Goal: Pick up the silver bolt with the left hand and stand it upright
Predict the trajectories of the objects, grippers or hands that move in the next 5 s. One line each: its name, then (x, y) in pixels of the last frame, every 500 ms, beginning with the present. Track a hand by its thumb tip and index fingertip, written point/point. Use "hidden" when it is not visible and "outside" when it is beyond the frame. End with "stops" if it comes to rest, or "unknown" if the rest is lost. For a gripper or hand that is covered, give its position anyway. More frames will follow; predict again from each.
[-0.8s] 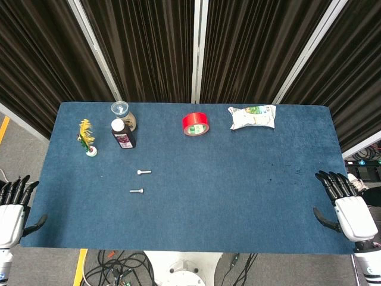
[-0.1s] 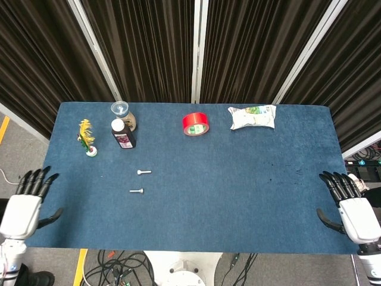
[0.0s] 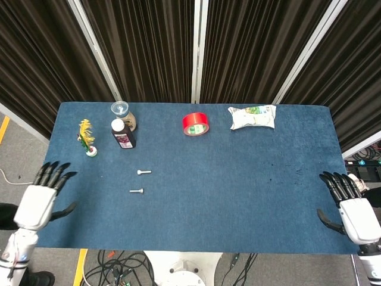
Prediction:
silver bolt: (144, 172) (144, 172) (144, 172) (144, 172) hidden hidden (152, 173) (158, 173) stops
left hand: (75, 203)/(76, 173) (127, 184)/(132, 168) (143, 178)/(152, 167) (143, 175)/(149, 165) (148, 176)/(152, 169) (148, 176)/(152, 169) (153, 176)/(155, 170) (160, 175)/(161, 170) (161, 174)/(163, 169) (159, 174)/(161, 168) (144, 180)/(147, 169)
right hand: (318, 210)/(320, 175) (321, 211)/(323, 176) (324, 212)/(326, 176) (326, 213)/(329, 177) (326, 213)/(329, 178) (326, 213)/(329, 178) (327, 213)/(329, 178) (327, 213)/(330, 178) (326, 213)/(329, 178) stops

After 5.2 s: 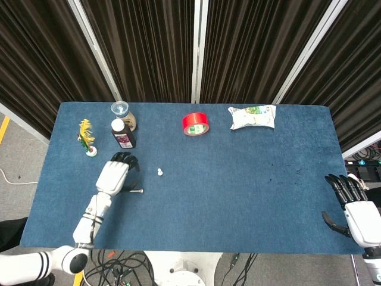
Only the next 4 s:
silver bolt: (137, 191) (137, 191) (137, 191) (137, 191) (130, 187) (125, 186) (121, 185) stops
left hand: (135, 184)/(139, 170) (132, 192)/(134, 182) (131, 194)/(132, 187) (132, 194)/(133, 188) (124, 189)/(126, 182) (120, 188)/(122, 180) (118, 187)/(121, 180) (120, 188)/(124, 181) (112, 184)/(118, 167)

